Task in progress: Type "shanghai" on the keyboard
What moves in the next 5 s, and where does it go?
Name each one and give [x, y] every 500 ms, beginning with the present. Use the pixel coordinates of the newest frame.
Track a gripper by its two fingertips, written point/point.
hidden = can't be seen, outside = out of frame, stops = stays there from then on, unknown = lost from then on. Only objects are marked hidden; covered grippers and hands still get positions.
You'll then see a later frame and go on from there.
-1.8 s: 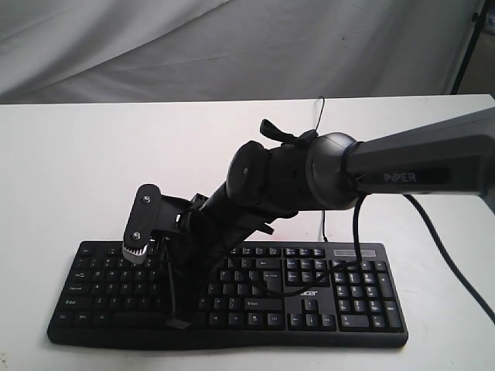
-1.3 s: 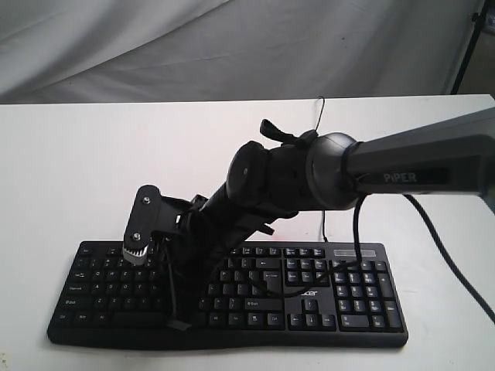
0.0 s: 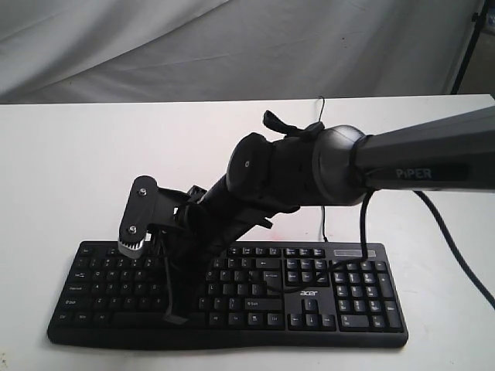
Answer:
black robot gripper: [153, 281]/[153, 278] [126, 281]/[126, 278] [92, 280]/[92, 277] [88, 279]/[88, 275] [95, 287]/[95, 284] [96, 288]/[96, 284] [95, 285]/[95, 282] [96, 270]/[96, 267] [125, 259]/[125, 256] [164, 253]/[164, 250] [174, 260]/[174, 257]

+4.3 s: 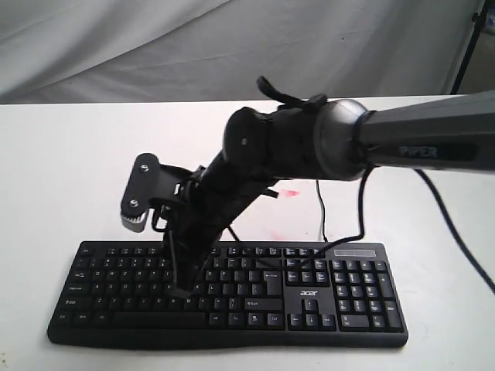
black robot gripper: [162, 252]/[162, 249] [169, 255]/[169, 252] [179, 266]/[179, 263] [181, 270]/[181, 267] [183, 273]/[183, 270] [184, 275]/[184, 272] [185, 276]/[185, 273] [180, 268]/[180, 265] [176, 263]/[176, 260] [164, 219]/[164, 215] [147, 125]/[148, 120]

